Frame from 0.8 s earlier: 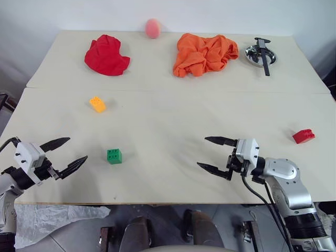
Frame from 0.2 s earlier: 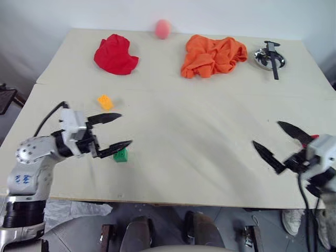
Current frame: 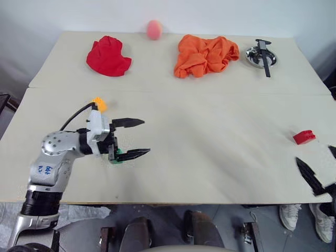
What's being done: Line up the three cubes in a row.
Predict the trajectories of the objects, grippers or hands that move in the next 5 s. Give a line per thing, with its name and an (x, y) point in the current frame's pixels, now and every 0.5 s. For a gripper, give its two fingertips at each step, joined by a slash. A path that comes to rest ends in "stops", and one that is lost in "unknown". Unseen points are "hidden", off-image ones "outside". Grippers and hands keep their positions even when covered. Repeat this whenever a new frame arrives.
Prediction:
red toy block: (304, 137) (299, 133) (302, 133) (260, 128) (223, 130) (216, 134) (215, 134) (217, 135) (219, 135) stops
green toy block: (116, 156) (111, 159) (112, 158) (112, 158) (112, 158) (113, 157) (112, 157) (120, 153) (139, 142) (158, 131) (184, 132)
left gripper: (145, 122)/(151, 150) (149, 130)/(154, 156) (144, 131)/(151, 157) (141, 134)/(147, 155) (136, 134)/(143, 156) (115, 142)/(126, 164) (69, 162)/(85, 178) (72, 159)/(86, 174) (116, 141)/(123, 155) (159, 123)/(160, 137) (186, 126)/(186, 137)
right gripper: (328, 146)/(296, 157) (328, 129)/(300, 138) (313, 129)/(297, 136) (261, 123)/(254, 133) (221, 124)/(219, 137) (213, 130)/(213, 150) (207, 137)/(209, 164) (213, 139)/(213, 168) (228, 138)/(224, 165) (244, 137)/(235, 161) (253, 140)/(239, 163)

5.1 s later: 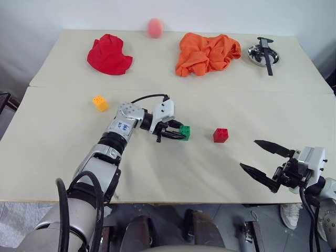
yellow toy block: (100, 103) (93, 106) (102, 103) (103, 103) (103, 103) (103, 103) (119, 111) (138, 122) (146, 131) stops
left gripper: (186, 127)/(186, 137) (144, 104)/(150, 128) (70, 139)/(92, 148) (67, 132)/(91, 136) (82, 116)/(102, 118) (96, 101)/(113, 101) (115, 109)/(123, 113) (136, 118)/(139, 127) (146, 125)/(145, 138) (128, 131)/(130, 150) (117, 135)/(121, 158)
right gripper: (254, 141)/(239, 163) (229, 124)/(218, 150) (208, 126)/(202, 155) (205, 127)/(199, 156) (206, 128)/(201, 156) (208, 129)/(202, 156) (218, 135)/(211, 162) (231, 143)/(222, 169) (236, 147)/(227, 172) (234, 137)/(227, 164) (233, 133)/(228, 160)

